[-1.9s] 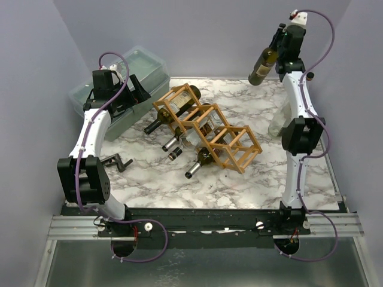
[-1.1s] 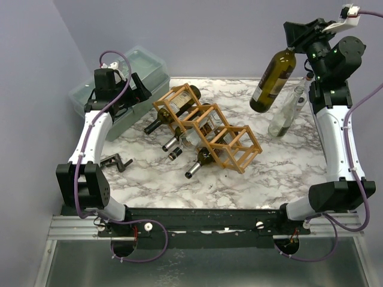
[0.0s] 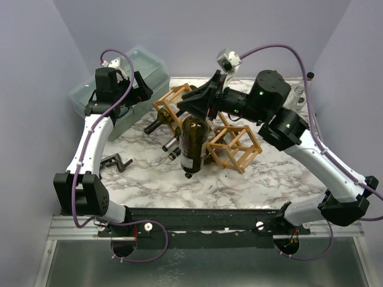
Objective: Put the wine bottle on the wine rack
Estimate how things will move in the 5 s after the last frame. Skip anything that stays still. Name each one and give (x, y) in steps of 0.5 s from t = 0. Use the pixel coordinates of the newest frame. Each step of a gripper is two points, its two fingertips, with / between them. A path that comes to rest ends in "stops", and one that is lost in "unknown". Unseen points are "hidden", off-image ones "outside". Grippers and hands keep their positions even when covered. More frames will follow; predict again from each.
green wine bottle with brown label: (194, 142) (188, 150) hidden hidden hidden (207, 167) (212, 164) (220, 160) (228, 157) (232, 153) (236, 148)
robot's right gripper: (179, 101)/(182, 96) (159, 146)/(161, 138) (157, 171)/(159, 163) (168, 164)/(170, 155) (188, 157)/(191, 149) (182, 167)/(184, 160) (182, 168)/(184, 162) (187, 175)/(187, 170) (201, 177)/(200, 173) (207, 180)/(205, 176) (210, 174)/(208, 170)

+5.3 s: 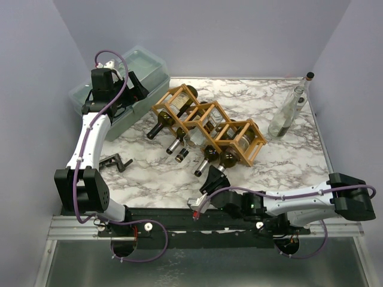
robot's left gripper: (131, 99)/(148, 92) (133, 99)/(150, 92) (133, 99)/(150, 92) (133, 99)/(150, 92) (133, 100)/(150, 92) (134, 100)/(151, 93) (136, 100)/(152, 92) (137, 100)/(154, 93) (142, 101)/(158, 94) (143, 101)/(159, 94) (149, 102)/(166, 96)
robot's right gripper: (212, 169)/(210, 166) (214, 160)/(213, 156) (211, 167)/(209, 159) (210, 178)/(205, 160) (207, 184)/(205, 160) (200, 153)/(216, 130) (231, 115)/(257, 104) (266, 99)/(292, 103) (279, 93)/(302, 102) (289, 90)/(310, 101) (289, 95)/(309, 104)

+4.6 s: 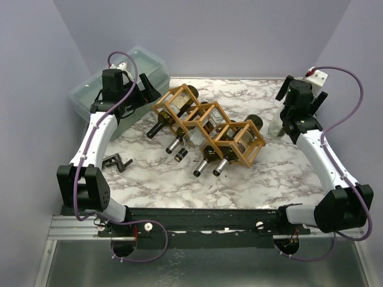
tall clear bottle with dark label: (284, 115) (284, 115) (282, 115) (279, 116) (277, 108) (269, 95) hidden hidden (197, 90) (194, 96) (188, 104)
robot's left gripper: (144, 101)/(160, 95) (148, 101)/(165, 96) (147, 101)/(164, 96) (146, 101)/(163, 96) (146, 101)/(163, 96) (144, 101)/(162, 95) (143, 101)/(160, 95) (139, 99)/(157, 93) (135, 99)/(153, 92) stops
robot's right gripper: (290, 91)/(311, 101) (288, 93)/(308, 102) (288, 95)/(298, 98) (283, 94)/(291, 95) (279, 85)/(287, 84) (259, 71)/(268, 67) (228, 57)/(235, 49) (195, 80)/(198, 71) (177, 97)/(177, 88) (167, 115)/(165, 108) (163, 126)/(160, 119)

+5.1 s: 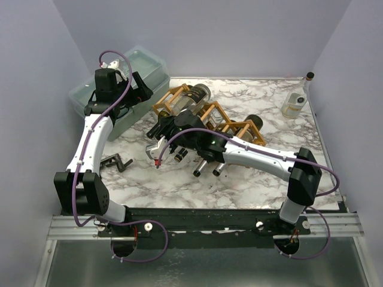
robot's left gripper: (134, 99)/(152, 92) (133, 99)/(151, 92) (131, 98)/(148, 91) (130, 99)/(148, 91) (130, 99)/(148, 91) (133, 99)/(151, 92) (140, 100)/(158, 94) (141, 102)/(160, 97) (141, 100)/(159, 96) stops
robot's right gripper: (163, 127)/(160, 120) (163, 129)/(159, 123) (162, 132)/(157, 126) (162, 138)/(151, 121) (173, 144)/(168, 123) (200, 145)/(211, 121) (232, 124)/(258, 108) (257, 105)/(285, 101) (278, 92)/(302, 100) (284, 80)/(307, 90) (291, 85)/(312, 94)

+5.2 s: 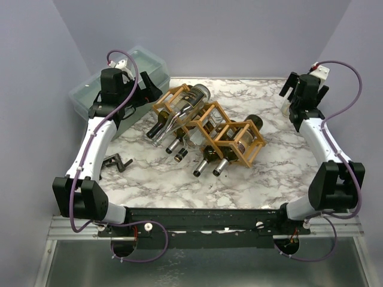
squat clear bottle with black cap: (296, 100) (296, 100) (296, 100) (295, 100) (293, 109) (291, 121) (289, 123) (289, 123) (289, 123) (287, 123) (281, 123)
robot's right gripper: (290, 88)/(310, 97) (296, 83)/(315, 91) (296, 79)/(312, 87) (299, 84)/(306, 87) (299, 93)/(306, 96) (317, 81)/(317, 81) (297, 84)/(317, 90) (290, 90)/(309, 96) (289, 104)/(302, 110) (293, 106)/(300, 108) (279, 104)/(287, 104)

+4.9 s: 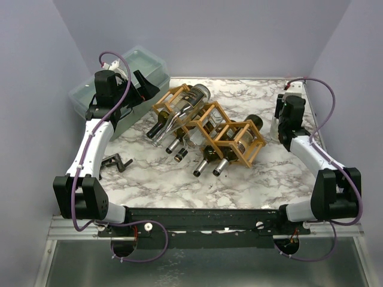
squat clear bottle with black cap: (281, 123) hidden hidden hidden (239, 97) (228, 110) (225, 116) (226, 120) (223, 123) stops
robot's right gripper: (283, 105)/(291, 105) (278, 94)/(286, 92) (267, 81)/(275, 77) (240, 79)/(246, 72) (212, 94)/(216, 87) (204, 116)/(205, 108) (202, 127)/(202, 120) (207, 135)/(205, 129) (203, 143)/(200, 138) (204, 159)/(195, 141) (194, 140)/(208, 113)

